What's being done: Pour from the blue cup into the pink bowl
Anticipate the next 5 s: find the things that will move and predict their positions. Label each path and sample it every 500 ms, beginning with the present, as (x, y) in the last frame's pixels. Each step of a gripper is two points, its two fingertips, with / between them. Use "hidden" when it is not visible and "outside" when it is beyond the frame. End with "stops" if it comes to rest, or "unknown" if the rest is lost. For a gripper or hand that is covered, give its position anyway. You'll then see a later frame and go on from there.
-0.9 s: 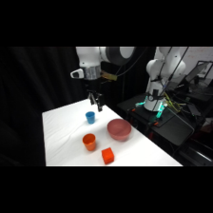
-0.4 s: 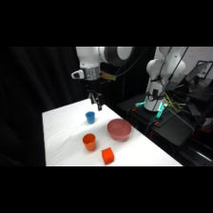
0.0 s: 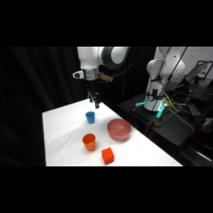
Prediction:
blue cup: (91, 117) (91, 117) (91, 117) (91, 117) (92, 117) (92, 118) (92, 117) (93, 109) (98, 105) (114, 111) (126, 115)
gripper: (91, 102)/(97, 108) (92, 105)/(96, 111) (93, 110)/(96, 116) (91, 114)/(94, 120) (92, 116)/(94, 122) (93, 120)/(94, 122) (93, 120)/(93, 121) (93, 109)/(93, 109) (100, 106)/(100, 107) (117, 110)/(117, 111) (129, 112)/(129, 112)

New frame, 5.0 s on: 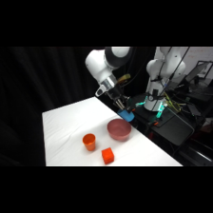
blue cup: (126, 115) (129, 114) (132, 114) (123, 116) (110, 113) (94, 111) (84, 114) (85, 117) (86, 119) stops
gripper: (129, 112)/(129, 112) (135, 114)/(135, 114) (133, 111)/(133, 111) (124, 114)/(124, 114) (112, 111)/(112, 111) (95, 111)/(95, 111) (83, 115)/(83, 116) (85, 120)/(85, 120) (86, 120)/(86, 121) (87, 114)/(86, 122) (84, 97)/(83, 104)

